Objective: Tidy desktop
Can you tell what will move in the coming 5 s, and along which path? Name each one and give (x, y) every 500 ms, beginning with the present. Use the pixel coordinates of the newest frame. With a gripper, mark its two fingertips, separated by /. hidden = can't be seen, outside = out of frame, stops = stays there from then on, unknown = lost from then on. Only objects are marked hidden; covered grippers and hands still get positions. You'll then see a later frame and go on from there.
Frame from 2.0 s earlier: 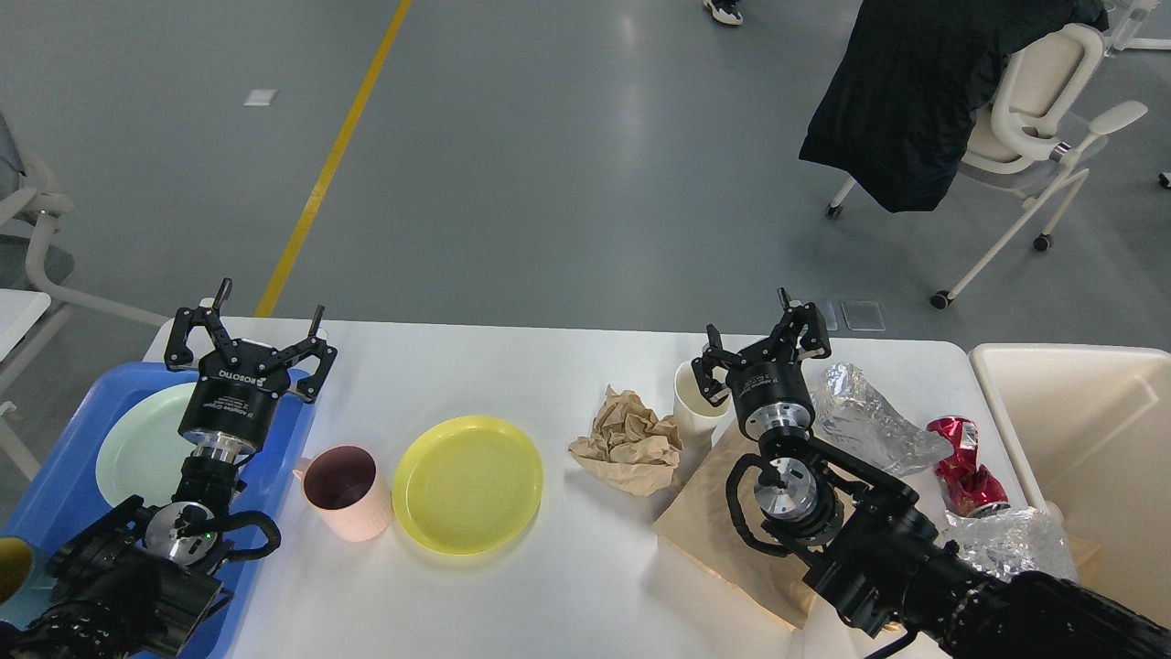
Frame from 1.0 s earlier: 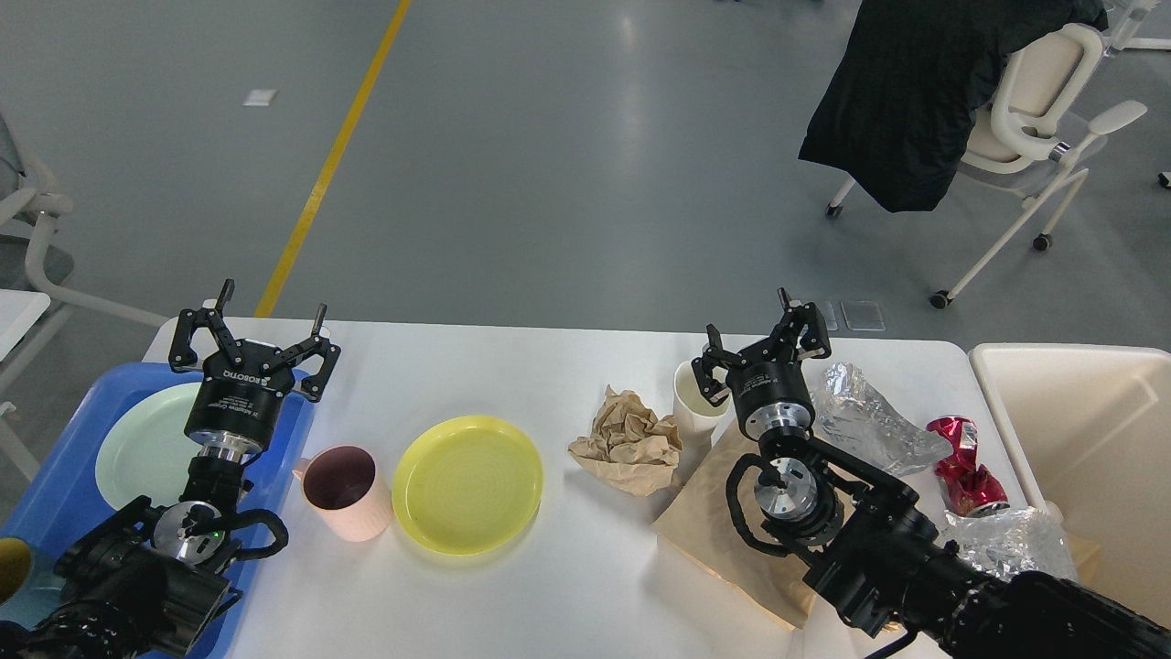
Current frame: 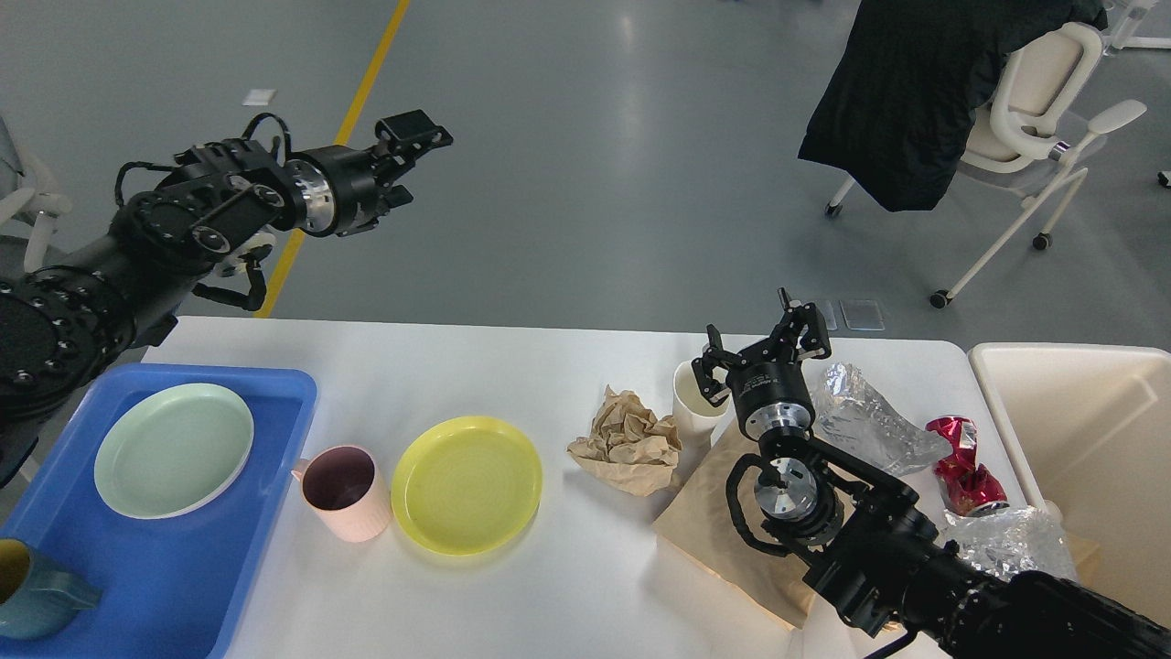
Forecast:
robot's left gripper: (448, 138)/(409, 189) (541, 236)/(472, 239) (522, 423)/(443, 426) (523, 429)/(444, 431) (517, 429)/(438, 433) (500, 407)/(421, 418) (445, 494)/(359, 499) (372, 548)/(279, 546) (292, 573)/(192, 560) (261, 486)/(174, 466) (247, 484)/(155, 486)

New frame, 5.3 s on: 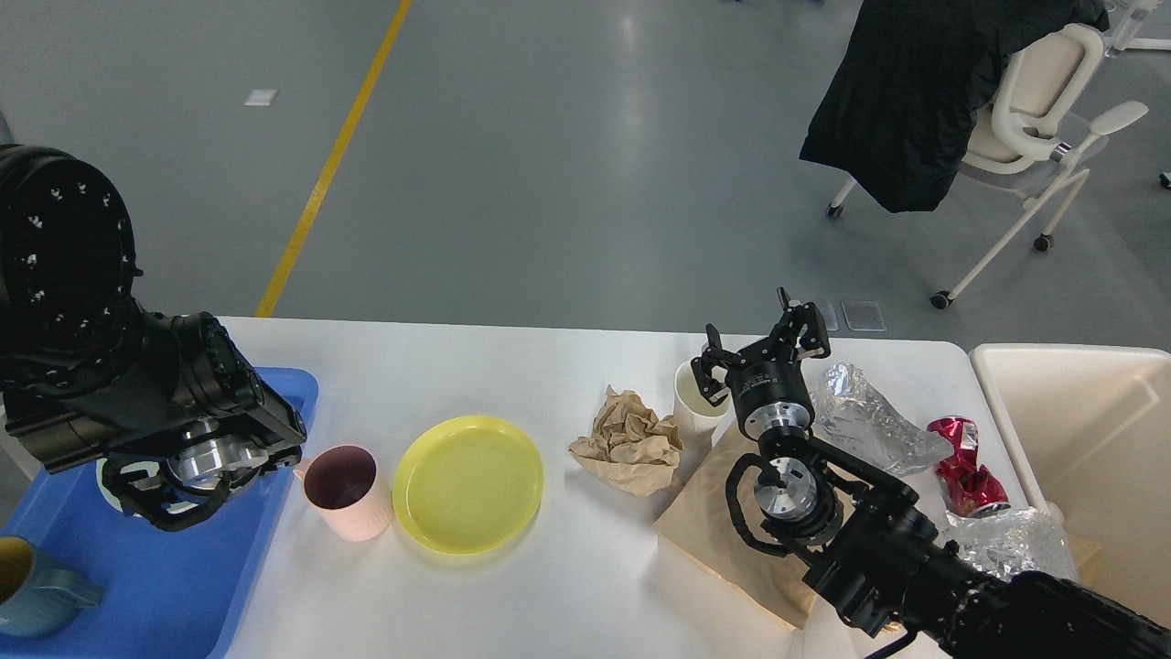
robot's left gripper: (250, 468)/(160, 495) (288, 475)/(214, 525) (338, 419)/(272, 468) (375, 442)/(308, 488) (374, 440)/(307, 486) (371, 428)/(304, 475) (404, 450)/(334, 494) (324, 481)/(239, 508) (309, 476)/(227, 504) (327, 491)/(251, 525) (315, 495)/(247, 527)

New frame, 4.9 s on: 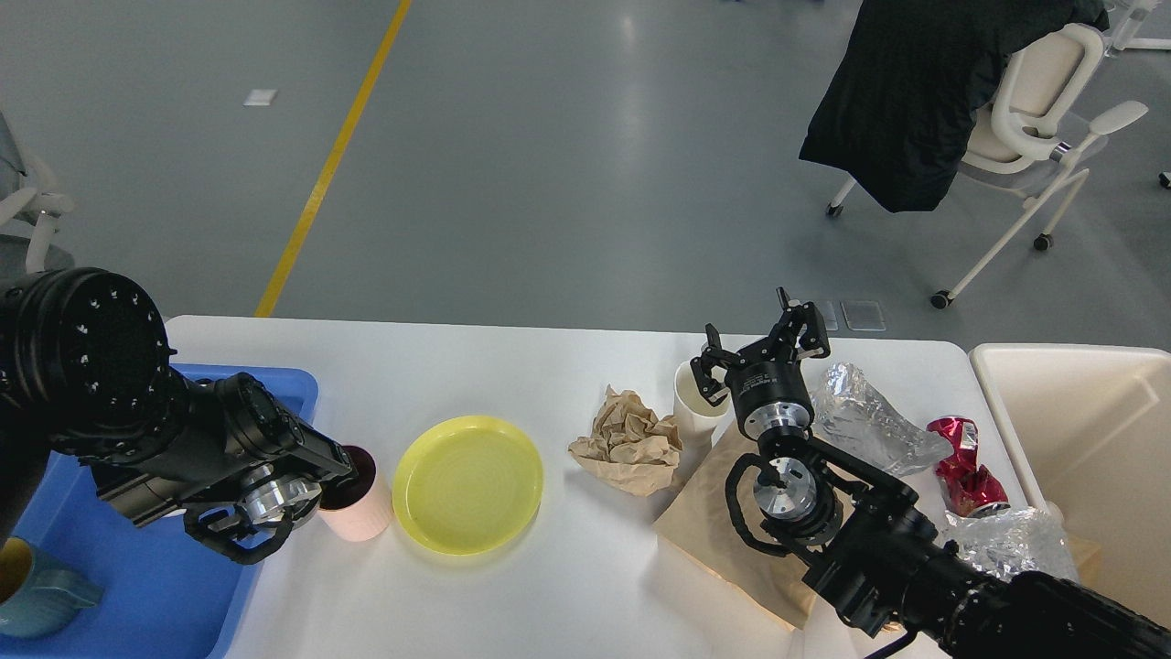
robot's left gripper: (317, 490)/(245, 524) (314, 500)/(262, 526) (300, 507)/(300, 507) (306, 499)/(306, 499) (262, 468)/(262, 468) (262, 474)/(256, 476) (294, 474)/(271, 485) (327, 473)/(304, 484) (332, 493)/(308, 505) (329, 492)/(300, 507) (332, 491)/(313, 503)

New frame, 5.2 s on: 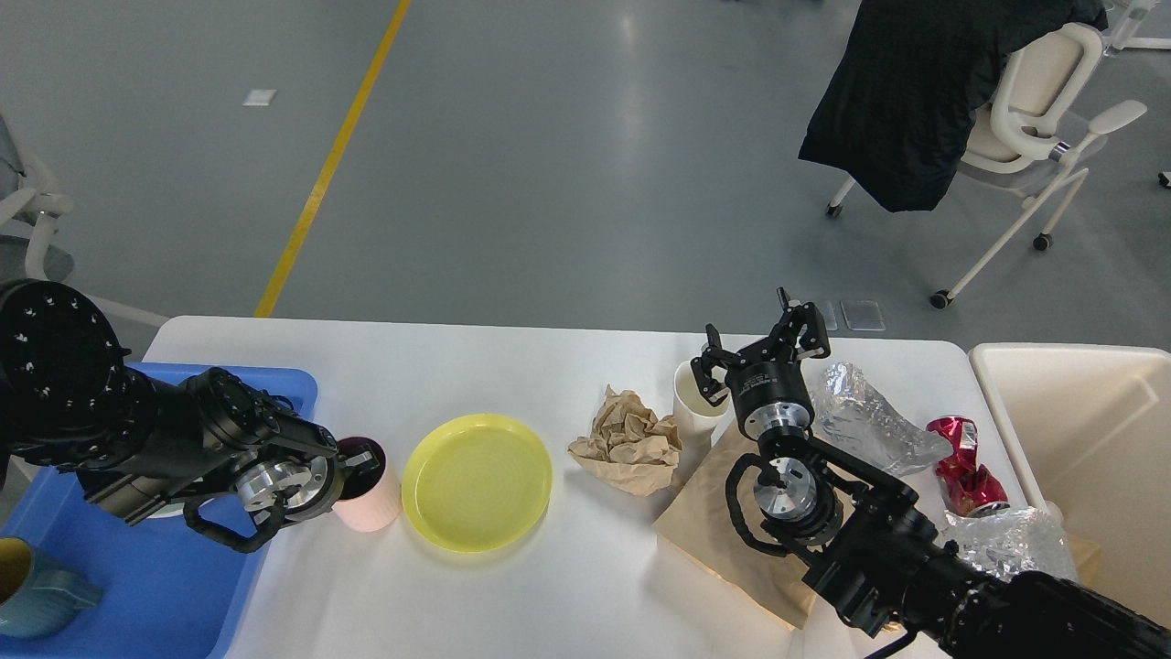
pink mug: (355, 483) (357, 483) (304, 457) (166, 390) (125, 484) (112, 561) (131, 558) (118, 577) (115, 590) stops
teal mug: (29, 588) (29, 588) (29, 588) (29, 588) hidden hidden hidden hidden hidden (7, 575) (7, 575)
robot's left gripper: (328, 498)/(328, 498) (323, 503)/(323, 503) (281, 483)/(281, 483) (132, 403)/(132, 403) (36, 550)/(36, 550) (65, 597)/(65, 597) (93, 578)/(93, 578) (74, 615)/(74, 615) (102, 596)/(27, 643) (91, 572)/(1, 626) (140, 441)/(49, 477)

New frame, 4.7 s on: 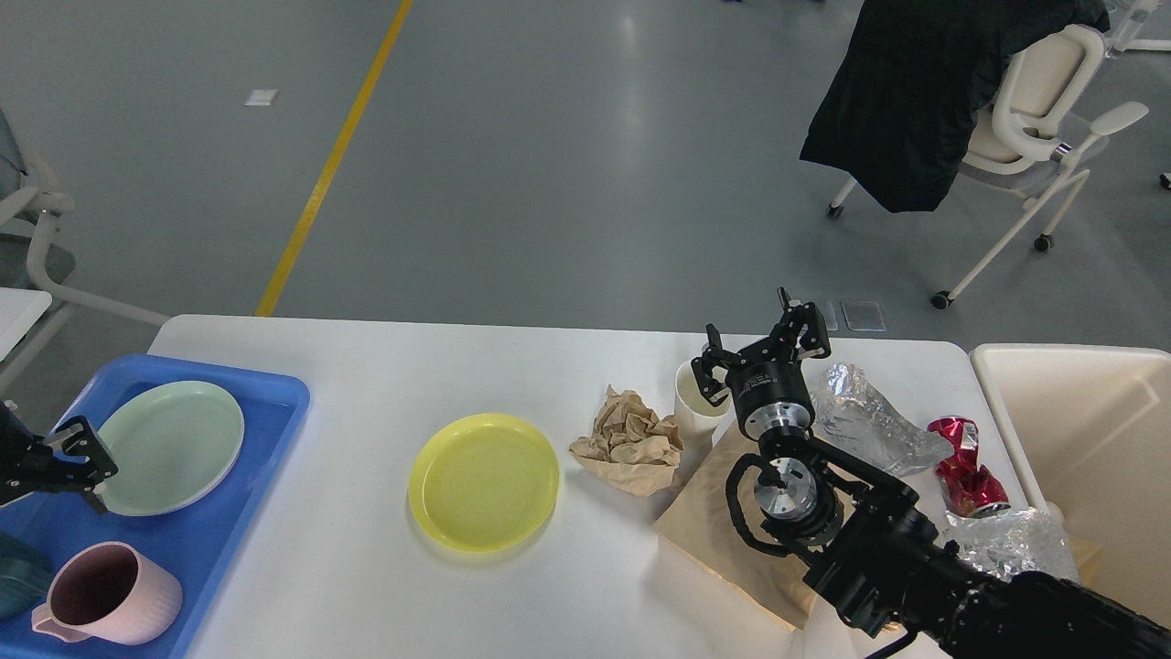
yellow plate: (483, 483) (483, 483) (483, 483) (483, 483) (483, 483) (483, 483) (483, 483) (481, 483) (456, 465) (347, 401) (192, 413)
robot's left gripper: (86, 518)/outside (240, 448)/(167, 484) (332, 474)/(275, 516) (386, 487)/(337, 531) (394, 486)/(351, 527) (407, 507)/(374, 538) (423, 513)/(400, 535) (413, 525)/(413, 525) (417, 525)/(417, 525) (268, 424)/(268, 424) (79, 464)/(79, 464)

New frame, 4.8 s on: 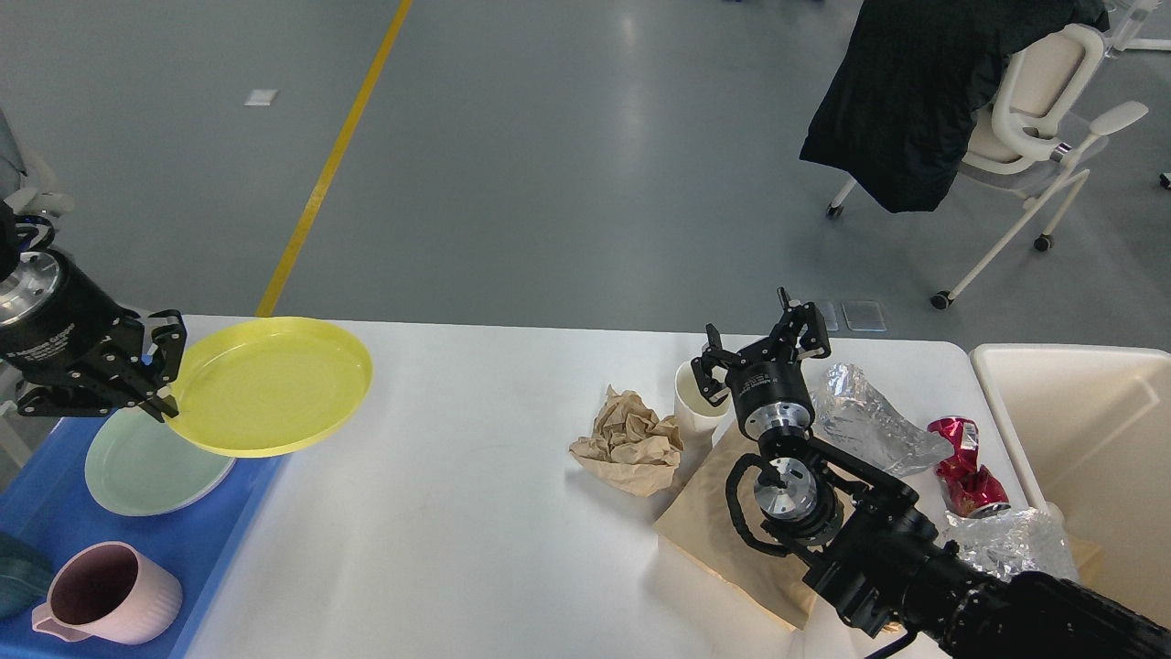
yellow plate: (267, 386) (107, 443) (84, 430) (88, 420) (92, 419) (104, 430) (126, 449) (135, 458) stops
robot's left gripper: (153, 417)/(153, 417) (8, 500)/(8, 500) outside (20, 489)/(20, 489) (53, 486)/(51, 490) (62, 493)/(47, 523) (87, 468)/(45, 549) (104, 488)/(58, 569) (170, 438)/(115, 512) (157, 363)/(114, 439) (135, 256)/(171, 328)

